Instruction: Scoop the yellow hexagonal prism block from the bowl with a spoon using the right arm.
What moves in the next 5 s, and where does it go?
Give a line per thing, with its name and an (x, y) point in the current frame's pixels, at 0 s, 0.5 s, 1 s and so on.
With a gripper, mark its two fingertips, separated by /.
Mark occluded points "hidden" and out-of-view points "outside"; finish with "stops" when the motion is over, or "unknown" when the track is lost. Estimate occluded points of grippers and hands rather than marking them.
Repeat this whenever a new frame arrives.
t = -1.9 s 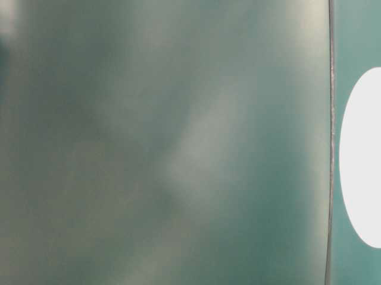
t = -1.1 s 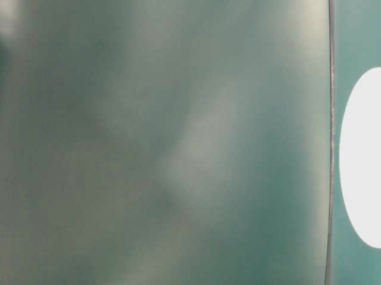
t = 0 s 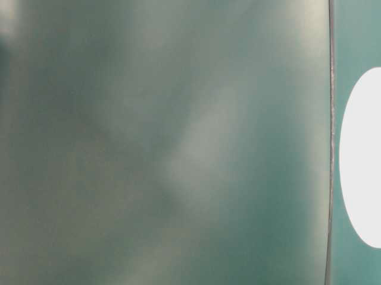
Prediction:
robot's right gripper: outside outside outside outside outside outside outside outside outside outside (256, 12)/(262, 22)

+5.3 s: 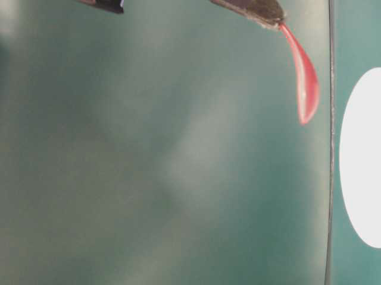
red spoon: (299, 57) (315, 66) (331, 76) (348, 85) (353, 81) (357, 76) (361, 79) (366, 85) (366, 97) (366, 110) (364, 128)
robot's right gripper: (261, 21)/(267, 28) (286, 53)/(291, 55) (304, 77)/(309, 74) (315, 66)/(313, 62) (318, 62)/(317, 58) (328, 66)/(326, 61) (339, 69)/(335, 63) (350, 77)/(345, 71) (346, 94)/(341, 86) (349, 106)/(344, 98) (346, 129)/(341, 119)

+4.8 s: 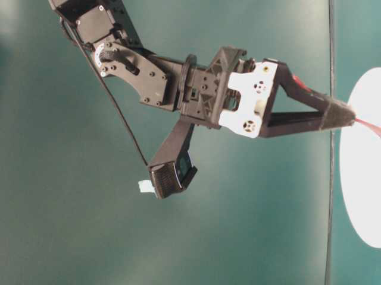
red spoon: (365, 124) (363, 134) (360, 144) (360, 150) (359, 154) (359, 156) (361, 157) (361, 150) (356, 146) (337, 156) (312, 159)
yellow hexagonal block: hidden hidden hidden hidden hidden hidden hidden hidden (371, 199) (343, 198) (312, 197)
robot's right gripper: (350, 120)/(344, 111) (344, 135)/(339, 124) (340, 144)/(336, 132) (338, 152)/(334, 139) (336, 154)/(333, 141) (335, 157)/(332, 144) (333, 164)/(329, 151) (336, 150)/(332, 138) (328, 137)/(325, 126) (306, 134)/(305, 125) (290, 135)/(289, 127)

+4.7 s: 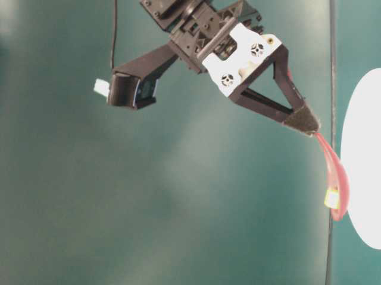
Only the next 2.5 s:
red spoon: (330, 159) (302, 159) (273, 158) (246, 137) (225, 129) (230, 128)
yellow hexagonal block: (332, 198) (300, 196) (268, 193) (238, 172) (217, 157) (222, 155)
robot's right gripper: (302, 136)/(301, 126) (281, 135)/(281, 127) (254, 130)/(256, 124) (226, 107)/(231, 104) (201, 96)/(210, 94) (205, 94)/(213, 93)

